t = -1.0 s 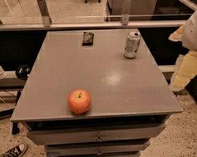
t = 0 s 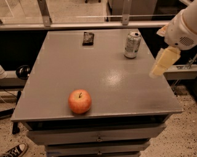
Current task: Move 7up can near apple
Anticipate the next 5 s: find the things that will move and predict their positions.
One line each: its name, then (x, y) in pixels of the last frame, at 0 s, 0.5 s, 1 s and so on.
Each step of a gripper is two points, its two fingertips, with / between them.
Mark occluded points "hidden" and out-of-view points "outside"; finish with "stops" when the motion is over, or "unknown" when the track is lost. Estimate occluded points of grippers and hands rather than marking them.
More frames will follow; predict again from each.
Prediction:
silver 7up can: (132, 45) (132, 45) (132, 45) (132, 45) (132, 45) (131, 45) (130, 45) (129, 46) (128, 47) (126, 54) (120, 62)
robot gripper: (152, 75)/(157, 33) (143, 67)/(152, 33) (134, 59)/(147, 33) (128, 56)/(138, 32) (124, 52)/(132, 32) (123, 51)/(129, 35) (122, 49)/(127, 37) (120, 49)/(125, 39) (120, 50)/(125, 40) (117, 57)/(123, 46) (112, 67)/(117, 53)

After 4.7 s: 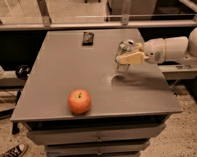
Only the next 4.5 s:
silver 7up can: (125, 56) (117, 65) (110, 74) (103, 81) (98, 84) (99, 84) (99, 84) (100, 85) (102, 87) (102, 87)
robot gripper: (116, 59)/(122, 48) (109, 71)/(115, 56) (102, 82)/(108, 63) (95, 90)/(101, 69) (91, 94)/(96, 73) (92, 95)/(96, 73) (93, 95)/(95, 71) (100, 102)/(97, 67) (107, 108)/(99, 62) (118, 95)/(111, 52)

